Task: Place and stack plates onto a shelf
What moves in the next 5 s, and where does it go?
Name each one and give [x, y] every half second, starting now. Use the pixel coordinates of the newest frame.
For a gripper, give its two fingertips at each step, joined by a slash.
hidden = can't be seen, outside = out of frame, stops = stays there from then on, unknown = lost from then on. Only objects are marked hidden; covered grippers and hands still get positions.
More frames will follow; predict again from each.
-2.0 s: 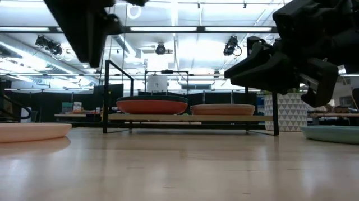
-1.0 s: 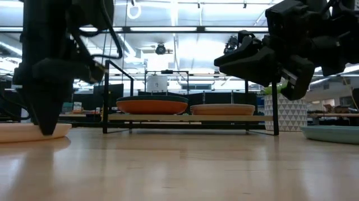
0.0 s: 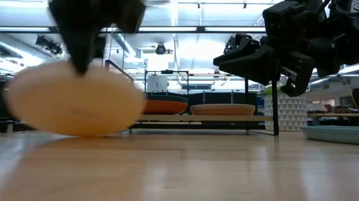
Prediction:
peach plate: [75, 99] [160, 66] [202, 59] [212, 76] [219, 89] [221, 96] [223, 103] [224, 106] stops
robot's left gripper: [79, 78]/[79, 77] [149, 51]/[149, 51] [186, 54]/[186, 54] [199, 90]/[198, 90] [209, 85]/[209, 85] [208, 96]/[208, 96] [211, 90]/[209, 93] [228, 83]/[231, 85] [229, 103]/[231, 106] [206, 77]/[205, 75] [127, 70]/[121, 63]
robot's right gripper: [219, 67]/[214, 63] [223, 77]/[218, 76] [250, 67]/[239, 70] [282, 37]/[266, 42] [282, 17]/[273, 20] [294, 11]/[285, 14] [292, 14]/[284, 17] [263, 37]/[264, 35] [261, 42]/[263, 40] [261, 46]/[263, 43] [240, 41]/[241, 38]

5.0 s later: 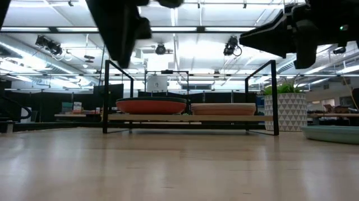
blue plate: hidden hidden hidden hidden hidden [68, 35] [128, 48] [165, 73] [155, 94] [153, 99] [153, 99]
robot's left gripper: [127, 70]/[121, 63] [33, 48]/[35, 44] outside outside outside outside [157, 21]/[157, 21] [173, 66]/[173, 66] [153, 96]/[153, 96] [172, 80]/[174, 80] [201, 49]/[202, 48]
robot's right gripper: [240, 41]/[241, 38] [239, 43]/[239, 40] [242, 53]/[240, 50] [248, 58]/[245, 54] [250, 58]/[246, 54] [250, 58]/[246, 54] [254, 63]/[249, 59] [277, 70]/[269, 66] [309, 56]/[300, 52] [312, 57]/[303, 53] [330, 72]/[318, 68]

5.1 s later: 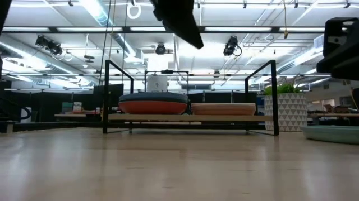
light green plate: [346, 135] [346, 135] [346, 135] [345, 135] [344, 135] [327, 125] [270, 71] [221, 66] [227, 93] [226, 96] [226, 99]
robot's left gripper: [202, 48]/[202, 47] [194, 51]/[194, 51] [162, 48]/[162, 48] [137, 57]/[137, 57] [137, 57]/[131, 55] [137, 56]/[131, 54] [137, 54]/[131, 51] [140, 52]/[136, 48] [140, 53]/[137, 48] [140, 53]/[136, 48] [136, 59]/[132, 54]
robot's right gripper: [329, 74]/[318, 70] [281, 95]/[274, 94] [305, 90]/[298, 91] [334, 106]/[328, 107] [358, 136]/[354, 135] outside [314, 54]/[313, 55] [238, 61]/[238, 61] [230, 89]/[230, 89] [230, 97]/[230, 96] [241, 77]/[237, 79]

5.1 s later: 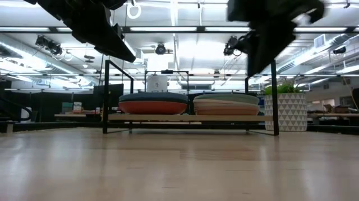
magenta plate: hidden hidden hidden [353, 84] [321, 62] [290, 41] [258, 33] [228, 44] [198, 56] [174, 74] [164, 80]
robot's left gripper: [135, 60]/[131, 56] [133, 59]/[128, 55] [125, 54]/[116, 49] [134, 10]/[119, 11] [178, 18]/[167, 44] [203, 19]/[195, 50] [222, 41]/[217, 59] [217, 38]/[214, 48] [184, 38]/[184, 43] [168, 84]/[169, 87] [157, 81]/[157, 84]
robot's right gripper: [255, 74]/[249, 76] outside/[357, 105] outside outside [295, 75]/[295, 75] [266, 75]/[266, 75] [259, 76]/[259, 78] [249, 48]/[249, 55] [251, 3]/[250, 10] [263, 6]/[260, 13] [262, 9]/[260, 15]

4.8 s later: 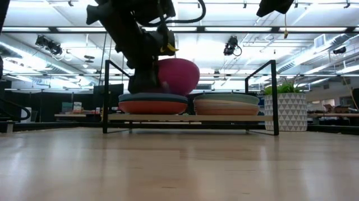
magenta plate: [167, 79] [159, 82] [153, 85] [151, 92] stops
robot's left gripper: [160, 84]/[160, 87] [151, 84]/[151, 88] [154, 84]/[152, 91] [156, 87]/[154, 89] [160, 90]/[159, 94] [164, 75]/[165, 79] [162, 66]/[162, 71] [141, 27]/[137, 22] [113, 5]/outside [92, 15]/[83, 6] [82, 19]/[75, 12]
robot's right gripper: [263, 9]/[260, 15] [262, 9]/[260, 15] [261, 9]/[259, 15] [261, 8]/[258, 14] [261, 10]/[258, 17] [263, 14]/[261, 21] [268, 9]/[265, 16] outside/[274, 6] outside [286, 1]/[280, 8] [295, 18]/[289, 24]

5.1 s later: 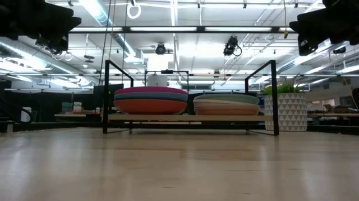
robot's left gripper: [81, 19]/[73, 13] [85, 33]/[79, 28] [90, 44]/[85, 40] [89, 45]/[84, 40] [89, 44]/[83, 39] [89, 41]/[84, 35] stops
robot's right gripper: [296, 19]/[290, 25] [289, 30]/[287, 32] [281, 46]/[281, 46] [273, 54]/[273, 55] stops

